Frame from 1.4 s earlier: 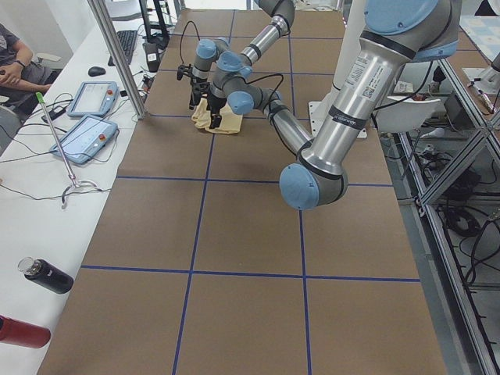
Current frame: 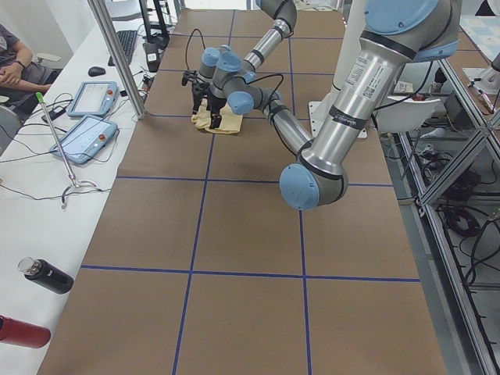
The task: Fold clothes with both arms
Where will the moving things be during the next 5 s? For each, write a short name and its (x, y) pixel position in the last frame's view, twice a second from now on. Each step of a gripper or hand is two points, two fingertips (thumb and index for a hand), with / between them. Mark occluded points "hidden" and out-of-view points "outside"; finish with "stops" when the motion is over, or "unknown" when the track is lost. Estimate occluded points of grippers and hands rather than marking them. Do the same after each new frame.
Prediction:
robot's left gripper: (212, 128)/(209, 111) (211, 128)/(209, 110) (214, 138)/(213, 121) (203, 155)/(205, 137) (178, 179)/(187, 160) (172, 193)/(183, 173) (175, 222)/(187, 201) (177, 260)/(194, 238) (189, 263)/(204, 239) (208, 266)/(217, 239) (211, 273)/(219, 246)
robot's right gripper: (195, 114)/(198, 103) (190, 103)/(193, 93) (198, 73)/(200, 63) (207, 41)/(207, 33) (216, 20)/(214, 11) (230, 12)/(229, 5) (240, 12)/(240, 6) (242, 12)/(243, 6) (244, 11)/(246, 5) (247, 13)/(249, 7) (251, 12)/(252, 6)

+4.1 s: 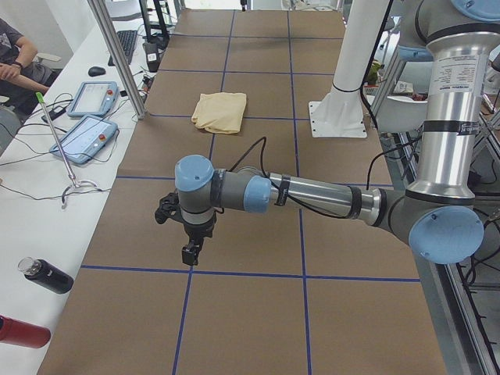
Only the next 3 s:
human hand on the left: (15, 68)/(20, 73) outside outside outside outside (33, 40)/(41, 42) (41, 47)/(49, 52)
human hand on the right: (12, 66)/(9, 74) outside outside outside outside (35, 40)/(30, 43) (38, 45)/(33, 49)
robot's left gripper: (194, 263)/(208, 238) (209, 267)/(218, 241) stops
robot's right gripper: (245, 11)/(246, 5) (248, 13)/(250, 7) (251, 11)/(252, 5) (253, 5)/outside stops

